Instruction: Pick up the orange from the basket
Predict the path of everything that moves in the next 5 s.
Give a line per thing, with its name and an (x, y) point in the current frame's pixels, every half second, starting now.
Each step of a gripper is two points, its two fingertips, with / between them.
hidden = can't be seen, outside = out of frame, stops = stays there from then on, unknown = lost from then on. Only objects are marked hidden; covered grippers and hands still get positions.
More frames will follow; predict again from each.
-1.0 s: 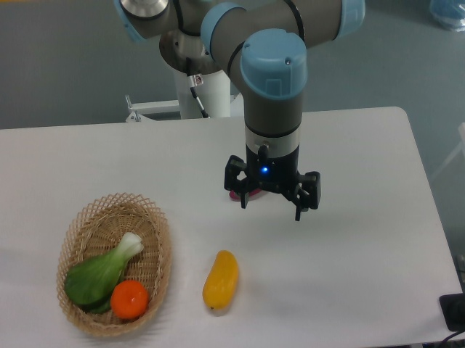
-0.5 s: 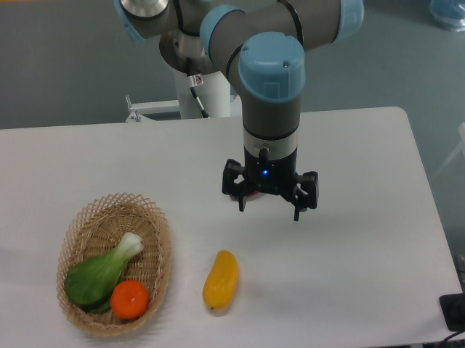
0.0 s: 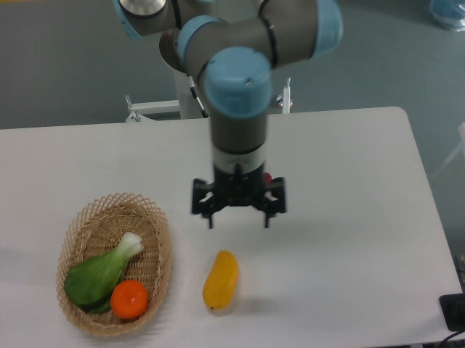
orange: (130, 299) (130, 299) (130, 299) (130, 299) (130, 299) (130, 300) (130, 301) (129, 302) (127, 302) (126, 293) (190, 271)
gripper: (261, 224)/(211, 225) (171, 233)/(124, 245) (143, 260)/(99, 278) (143, 282)/(101, 302) (148, 289)/(107, 309) (150, 290)/(109, 310) (148, 292)/(109, 311) (147, 292)/(110, 310) (142, 292)/(108, 308) (141, 284)/(102, 298) (209, 264)/(168, 272)

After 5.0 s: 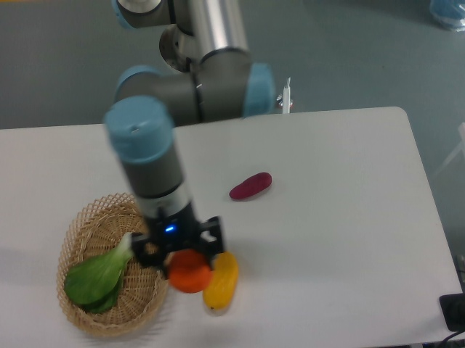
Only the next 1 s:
orange: (190, 271) (287, 241) (324, 220)
gripper: (209, 264)/(168, 272) (307, 237)/(266, 238) (343, 220)/(302, 216)

